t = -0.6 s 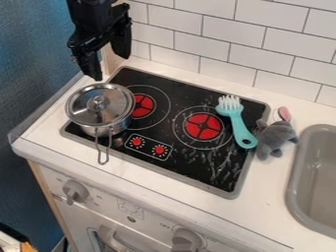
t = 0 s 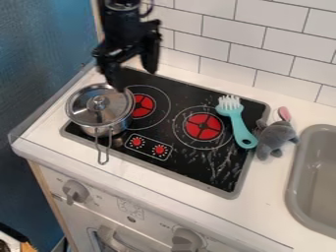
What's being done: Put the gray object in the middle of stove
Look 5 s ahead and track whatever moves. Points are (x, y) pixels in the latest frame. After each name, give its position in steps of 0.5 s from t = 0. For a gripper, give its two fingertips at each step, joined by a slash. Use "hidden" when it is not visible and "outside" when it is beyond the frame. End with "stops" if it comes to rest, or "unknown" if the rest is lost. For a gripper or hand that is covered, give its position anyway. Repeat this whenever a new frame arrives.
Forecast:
gray plush elephant: (276, 135) (279, 138) (282, 141) (285, 144) (284, 138) (282, 130) (280, 123) (233, 118) (185, 113) (171, 120) (176, 128)
black robot gripper: (121, 92)/(152, 73) (164, 108)/(199, 95) (207, 125)/(247, 118) (250, 142)/(294, 141) (263, 140)/(300, 140) (268, 134)/(296, 134) (272, 128)/(291, 128) (224, 124)/(243, 121) (176, 119)/(194, 115) (160, 125)/(181, 120) (163, 133)/(187, 128)

